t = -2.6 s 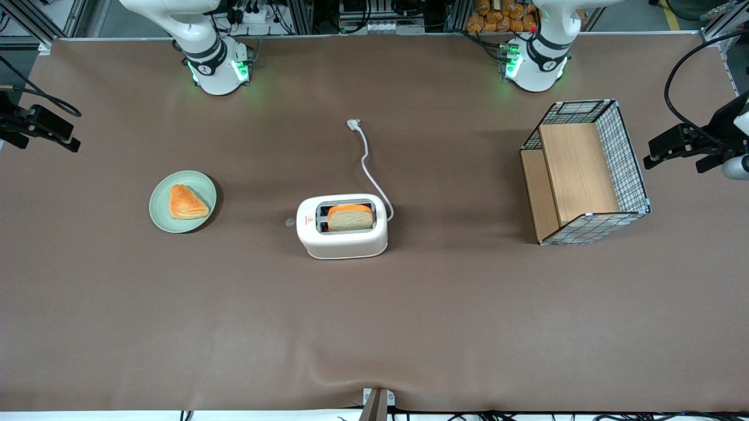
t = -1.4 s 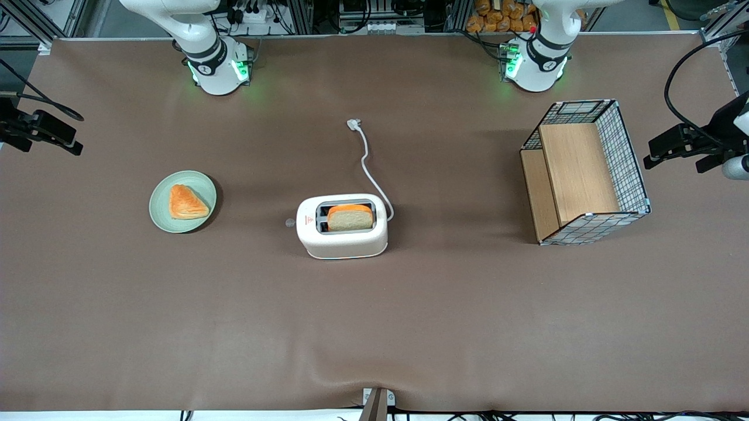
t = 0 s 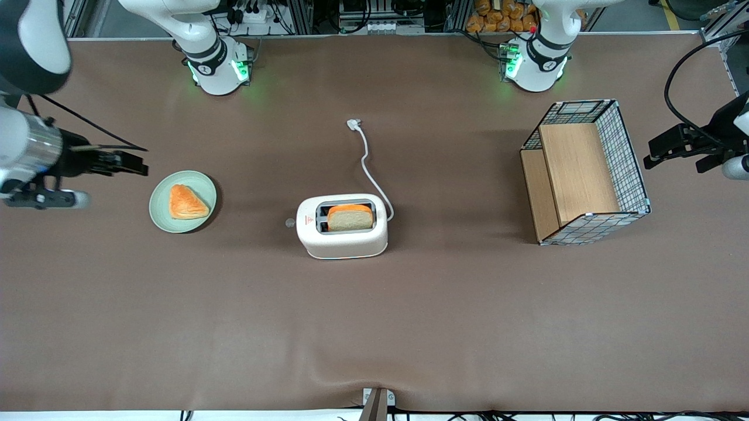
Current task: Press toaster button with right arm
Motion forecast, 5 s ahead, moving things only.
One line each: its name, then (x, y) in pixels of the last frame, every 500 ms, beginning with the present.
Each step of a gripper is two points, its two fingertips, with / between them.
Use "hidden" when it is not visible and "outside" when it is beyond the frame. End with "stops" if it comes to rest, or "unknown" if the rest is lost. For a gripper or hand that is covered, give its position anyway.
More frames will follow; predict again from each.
gripper: (114, 172)/(147, 171) (186, 179)/(189, 179) (239, 200)/(240, 200) (266, 217)/(267, 217) (281, 220)/(282, 220) (285, 222)/(286, 222) (292, 221)/(293, 221) (292, 222)/(292, 222) (292, 226)/(292, 226) (293, 230)/(293, 230) (294, 232)/(294, 232)

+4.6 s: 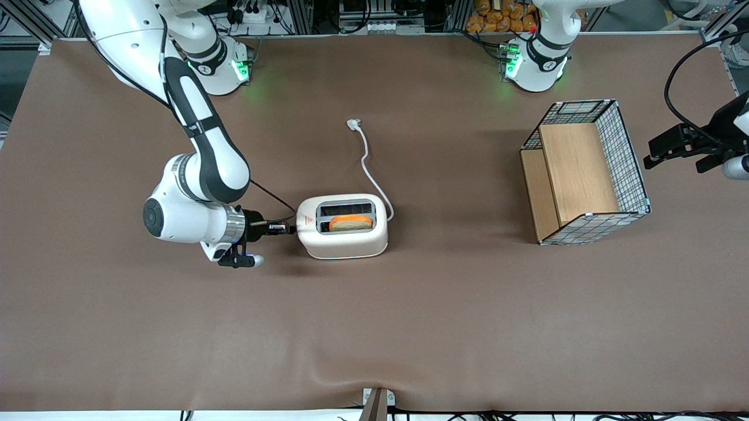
gripper: (293, 230)/(293, 230) (294, 232)/(294, 232) (294, 232)/(295, 232) (294, 232)/(295, 232) (295, 233)/(295, 233) (295, 233)/(295, 233) (291, 237)/(292, 237) (273, 242)/(282, 242) (235, 250)/(260, 247) (172, 263)/(205, 256) (120, 248)/(156, 242)

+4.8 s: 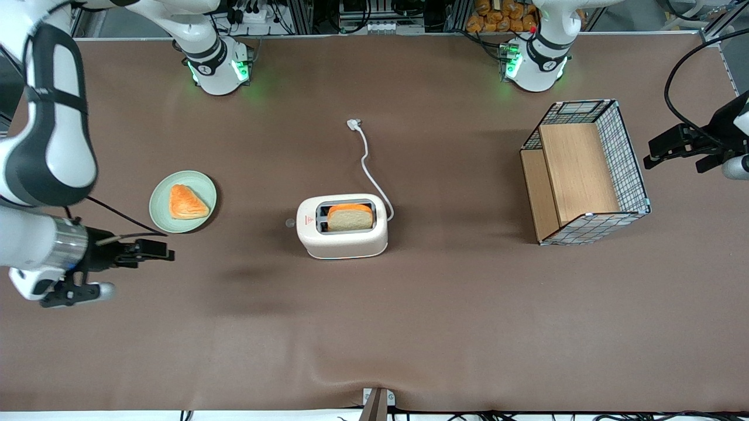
gripper: (139, 264)/(173, 257) (95, 211)/(134, 210) (59, 156)/(102, 159) (56, 151)/(100, 155) (56, 156)/(100, 160) stops

